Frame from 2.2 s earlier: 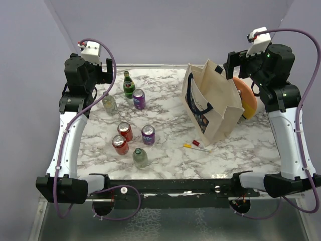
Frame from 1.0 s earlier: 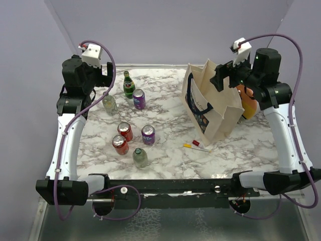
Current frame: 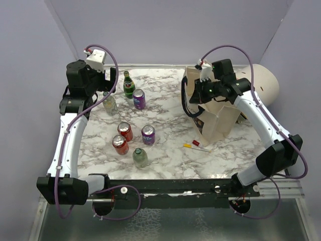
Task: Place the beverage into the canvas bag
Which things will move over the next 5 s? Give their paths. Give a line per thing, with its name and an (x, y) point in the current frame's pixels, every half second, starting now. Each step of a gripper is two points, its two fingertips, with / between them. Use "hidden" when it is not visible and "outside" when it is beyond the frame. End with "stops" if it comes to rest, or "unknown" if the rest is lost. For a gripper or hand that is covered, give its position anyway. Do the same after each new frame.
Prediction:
canvas bag: (211, 104) (204, 104) (200, 104) stops
purple soda can: (148, 135) (148, 135) (148, 135) (148, 135) (148, 135) (148, 135) (148, 135) (148, 136) (149, 129) (159, 87) (191, 72)
red-capped marker: (198, 144) (189, 144) (181, 145) stops
robot's left gripper: (95, 73)/(116, 79) (97, 80)/(117, 86) (101, 88)/(119, 94) (100, 92)/(118, 97) (83, 87)/(103, 87) (79, 86)/(100, 86) (78, 86)/(99, 85) (78, 86)/(99, 85) (81, 85)/(101, 85) (94, 77)/(113, 79) (132, 71)/(149, 76)
robot's right gripper: (190, 102)/(190, 101) (176, 100)/(177, 100) (170, 100)/(179, 96) (173, 93)/(184, 81) (154, 117)/(155, 99) (151, 136)/(148, 120) (149, 144)/(145, 129) (148, 141)/(144, 129) (147, 136)/(145, 125) (159, 89)/(164, 75) (189, 75)/(199, 64)

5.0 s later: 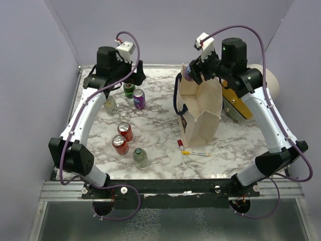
purple soda can: (191, 72) (196, 82) (199, 90) (195, 92) stops
robot's left gripper: (128, 71)/(145, 77) (160, 77)/(175, 80) (176, 85)/(189, 88) (177, 82)/(185, 84) (177, 90)/(179, 90) (180, 91)/(180, 92) stops
robot's right gripper: (188, 73)/(198, 63) (190, 86)/(200, 76) (195, 89)/(205, 81) (191, 92)/(199, 85) (189, 96)/(197, 89) (191, 93)/(200, 87) (191, 96)/(199, 90) (189, 96)/(198, 88) (188, 97)/(199, 88) (189, 95)/(201, 86) (191, 93)/(203, 83)

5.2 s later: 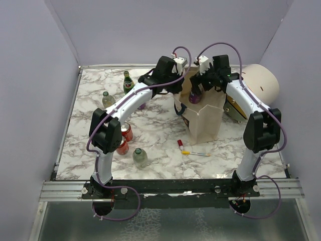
green glass bottle: (129, 86) (129, 86) (129, 86) hidden hidden (129, 86) (129, 86) (129, 86) (129, 86) (128, 84) (133, 72)
robot's left gripper: (181, 89)/(182, 89) (180, 87)/(184, 88) (176, 78)/(187, 84) (151, 61)/(168, 72) (117, 62)/(135, 67) (110, 70)/(127, 73) (119, 71)/(131, 73) (122, 74)/(131, 75) (125, 75)/(130, 75) (125, 74)/(130, 75) (129, 62)/(133, 64)
robot's right gripper: (193, 91)/(204, 81) (196, 83)/(208, 73) (198, 75)/(211, 64) (196, 73)/(209, 62) (196, 73)/(209, 62) (196, 73)/(209, 62) (195, 73)/(209, 62) (195, 74)/(208, 63) (195, 76)/(208, 66) (196, 79)/(209, 68) (197, 80)/(210, 70)

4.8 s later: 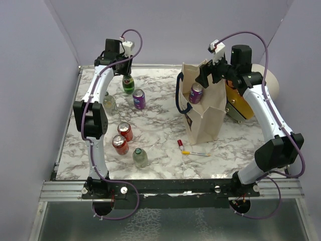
green glass bottle: (128, 81) (141, 63) (165, 60) (180, 65) (196, 70) (200, 80) (199, 87) (196, 90) (193, 91) (188, 90) (188, 93)
robot's left gripper: (126, 70)/(130, 72) (139, 47)/(144, 49) (166, 37)/(171, 41) (178, 37)/(183, 41) (201, 46)/(205, 50) (206, 61)/(210, 64) (207, 66)/(210, 70) (205, 73)/(208, 78) (197, 77)/(201, 81) (193, 78)/(196, 81) (193, 79)/(196, 82)
robot's right gripper: (196, 79)/(209, 69) (200, 78)/(214, 68) (203, 84)/(217, 74) (209, 89)/(224, 80) (217, 91)/(233, 84) (216, 95)/(231, 87) (216, 98)/(230, 90) (217, 96)/(231, 88) (220, 94)/(235, 87) stops

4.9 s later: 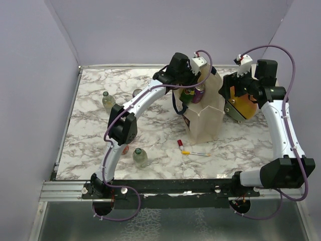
robot's left gripper: (193, 79)/(196, 83) (192, 78)/(195, 82) (192, 80)/(195, 83) (193, 82)/(196, 86) (195, 86)/(198, 90) (194, 86)/(197, 90) (192, 86)/(195, 90) (190, 86)/(193, 91) (190, 81)/(195, 89) (190, 76)/(197, 87) (190, 77)/(197, 88)

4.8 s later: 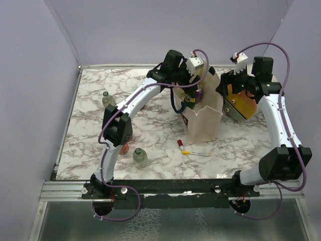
robot's left gripper: (190, 77)/(197, 88) (191, 75)/(198, 86) (192, 78)/(199, 88) (192, 87)/(196, 94) (193, 87)/(196, 91) (194, 83)/(196, 86) (190, 81)/(192, 84) (188, 82)/(191, 86) (188, 82)/(192, 88) (188, 79)/(194, 87) (181, 60)/(190, 73)
robot's right gripper: (217, 89)/(230, 82) (215, 86)/(229, 78) (214, 87)/(227, 79) (213, 88)/(227, 80) (213, 89)/(227, 81) (214, 89)/(227, 81) (213, 91)/(227, 83) (214, 96)/(226, 88) (214, 96)/(226, 88) (214, 94)/(227, 86) (200, 80)/(212, 68)

